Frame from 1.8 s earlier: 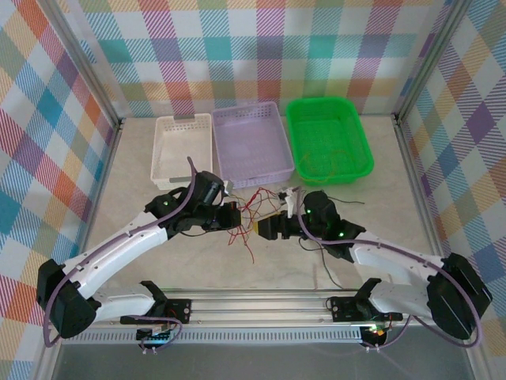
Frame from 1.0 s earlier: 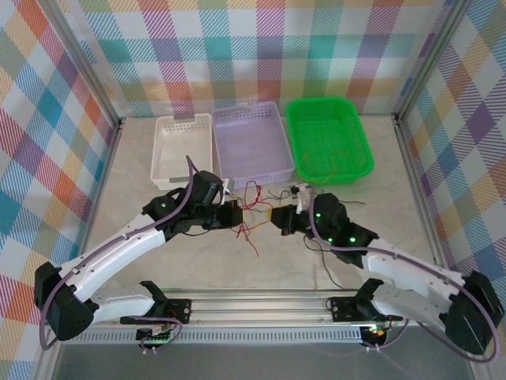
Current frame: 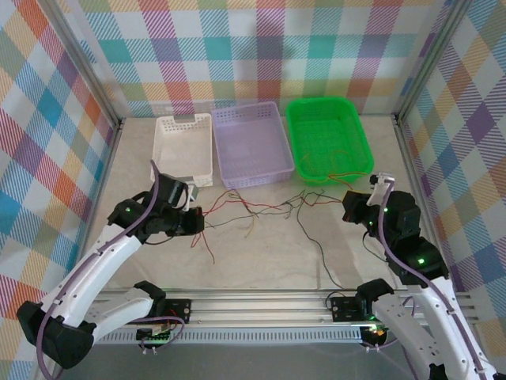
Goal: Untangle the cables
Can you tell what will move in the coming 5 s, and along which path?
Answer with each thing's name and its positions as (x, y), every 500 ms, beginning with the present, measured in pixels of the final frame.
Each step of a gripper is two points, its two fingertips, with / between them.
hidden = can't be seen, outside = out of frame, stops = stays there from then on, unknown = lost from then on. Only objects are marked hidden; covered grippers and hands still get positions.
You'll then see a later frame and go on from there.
red cable: (332, 192) (348, 161) (323, 160) (281, 147) (262, 137) (256, 146) (246, 158) (241, 161) stops
red cable: (228, 211) (221, 211) (216, 213) (222, 212) (224, 211) (226, 209) (230, 205) (240, 201) (253, 204) (256, 204) (264, 190)
red cable: (217, 218) (213, 217) (213, 216) (217, 216) (219, 216) (219, 216) (220, 214) (227, 215) (241, 225) stops
thin black cable: (255, 207) (250, 209) (251, 214) (251, 214) (251, 214) (251, 214) (251, 214) (253, 215) (250, 218) (250, 220) (249, 225)
robot's left gripper: (201, 224)/(202, 224) (196, 225)/(196, 225) (195, 224)/(195, 224) (200, 224)/(200, 224) (201, 223)/(201, 223) (203, 224)/(203, 224) (202, 224)/(202, 224) (215, 219)/(215, 219) (230, 226)/(230, 226) (236, 229)/(236, 229) (236, 229)/(239, 229)
robot's right gripper: (347, 191)/(348, 191) (357, 169)/(357, 169) (334, 163)/(334, 163) (287, 145)/(287, 145) (268, 132)/(268, 132) (261, 133)/(270, 134) (274, 133)/(290, 132) (268, 208)/(277, 200) (253, 212)/(262, 205) (245, 202)/(254, 199) (253, 196)/(253, 196)

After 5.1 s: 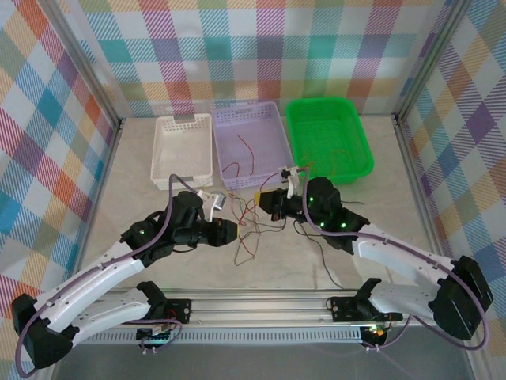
red cable: (241, 161) (241, 161) (241, 161) (242, 162) (249, 164) (253, 165) stops
red cable: (266, 186) (268, 177) (266, 142) (256, 129) (249, 150) (243, 158) (238, 157) stops
red cable: (244, 226) (238, 236) (239, 237) (239, 237) (239, 237) (239, 237) (239, 237) (239, 237) (239, 237) (239, 237) (237, 230)
robot's left gripper: (233, 229)/(239, 230) (231, 225)/(239, 226) (217, 226)/(226, 226) (211, 232)/(221, 232) (208, 237)/(218, 236) (208, 237)/(218, 236) (207, 245)/(217, 244) (207, 246)/(217, 245) (208, 238)/(217, 237) (211, 234)/(217, 234) (214, 232)/(214, 232)
robot's right gripper: (255, 195)/(256, 195) (258, 193)/(258, 193) (260, 138)/(260, 138) (246, 124)/(246, 123) (244, 158)/(245, 157) (237, 158)/(249, 155) (241, 117)/(260, 111) (268, 165)/(292, 156) (299, 222)/(325, 218) (303, 244)/(330, 245) (302, 245)/(328, 246)

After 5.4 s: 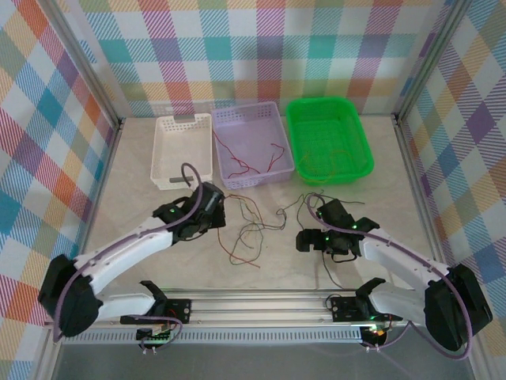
red cable: (236, 225) (236, 210) (236, 196) (235, 183) (233, 171) (236, 161) (244, 154) (253, 147) (249, 146) (243, 137) (245, 144)
yellow cable: (226, 211) (225, 210) (223, 209) (223, 208) (223, 208) (226, 212) (235, 223) (244, 233) (245, 233) (247, 236) (247, 237)
thin black cable: (248, 228) (248, 223) (247, 219) (246, 218) (246, 219) (251, 221) (267, 224) (283, 226) stops
thin black cable: (273, 221) (270, 221) (268, 222) (266, 223) (264, 224) (269, 226) (285, 228) (300, 230) (300, 231) stops
robot's left gripper: (216, 214)/(216, 214) (209, 177)/(209, 177) (219, 160)/(219, 160) (229, 164)/(229, 164) (223, 160)/(223, 160) (221, 134)/(221, 134) (240, 124)/(240, 124) (246, 124)/(246, 124) (239, 121)/(239, 121) (225, 111)/(225, 111) (233, 132)/(236, 132)
robot's right gripper: (301, 244)/(327, 246) (298, 240)/(323, 241) (289, 230)/(312, 228) (259, 209)/(278, 197) (254, 198)/(255, 197) (274, 217)/(275, 217) (296, 195)/(297, 195) (306, 185)/(307, 185) (308, 188)/(309, 187) (307, 189)/(308, 188) (303, 190)/(303, 190)

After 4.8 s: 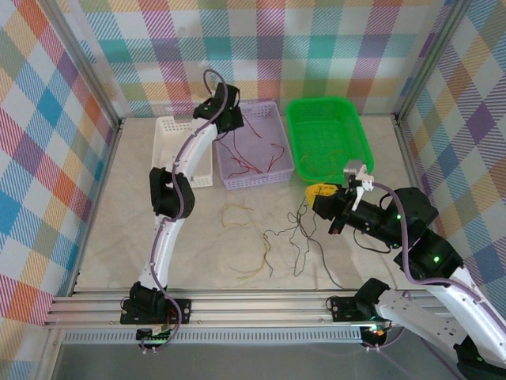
yellow cable: (247, 237) (247, 237) (247, 237) (247, 237) (247, 237) (247, 237) (247, 238) (246, 241) (226, 212) (229, 200) (231, 194)
thin black cable: (284, 230) (281, 226) (277, 220) (273, 214) (273, 213) (273, 214) (272, 215) (259, 206) (217, 207) (243, 181) (233, 172)
thin black cable: (301, 234) (296, 233) (291, 214) (286, 199) (284, 199) (285, 202) (291, 207) (307, 218) (315, 226) (301, 228) (296, 229)
robot's left gripper: (232, 122)/(232, 122) (229, 131)/(246, 127) (228, 134)/(246, 125) (260, 200)/(275, 200) (270, 224)/(284, 231) (267, 217)/(283, 226) (277, 218)/(277, 218) (244, 202)/(244, 202) (219, 167)/(219, 167) (232, 155)/(232, 155) (233, 144)/(233, 144)
robot's right gripper: (305, 190)/(306, 190) (296, 181)/(296, 181) (287, 152)/(287, 152) (281, 152)/(281, 151) (280, 152)/(281, 152) (281, 154)/(282, 153) (285, 156)/(286, 156) (328, 162)/(328, 162) (329, 177)/(329, 177) (295, 178)/(302, 179) (265, 202)/(275, 196)

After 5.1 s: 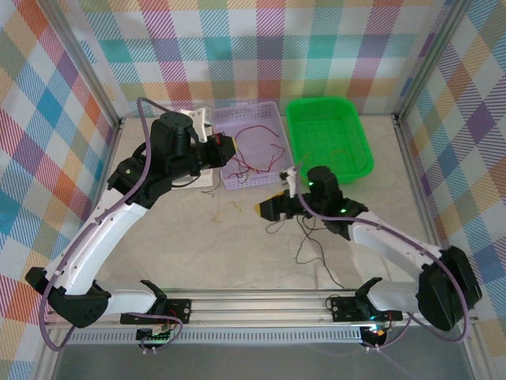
yellow cable: (231, 193) (230, 192) (230, 194) (252, 203) (287, 205) (313, 189) (321, 158) (327, 131) (319, 146) (317, 145) (315, 144)
thin black cable: (229, 171) (230, 166) (225, 168) (223, 163) (193, 159) (183, 156) (169, 163) (187, 163) (176, 179) (179, 176) (182, 173)
robot's left gripper: (234, 143)/(234, 143) (233, 140)/(233, 140) (229, 140)/(229, 140) (208, 136)/(208, 136) (184, 130)/(184, 130) (175, 122)/(175, 122) (171, 129)/(171, 129) (172, 135)/(172, 135) (173, 136)/(173, 136) stops
robot's right gripper: (256, 207)/(266, 201) (232, 208)/(246, 201) (232, 200)/(235, 198) (250, 201)/(251, 201) (285, 203)/(286, 203) (308, 195)/(309, 194) (314, 166)/(315, 165) (330, 118)/(331, 118) (327, 117)/(328, 118) (320, 144)/(321, 145) (315, 149)/(323, 150)

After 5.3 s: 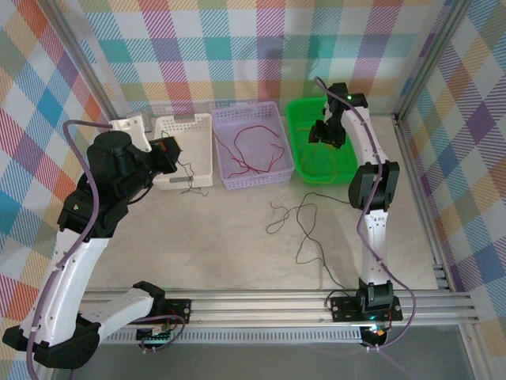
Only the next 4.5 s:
yellow cable: (313, 144) (314, 147) (315, 150) (313, 149) (311, 147) (312, 142) (314, 139) (316, 139) (314, 136) (311, 130)
robot's right gripper: (313, 143)/(327, 146) (321, 148)/(338, 152) (317, 174)/(330, 178) (317, 167)/(322, 169) (316, 164)/(318, 164) (323, 158)/(324, 159) (336, 147)/(337, 147) (335, 128)/(345, 132) (325, 132)/(335, 136) (323, 146)/(331, 150)

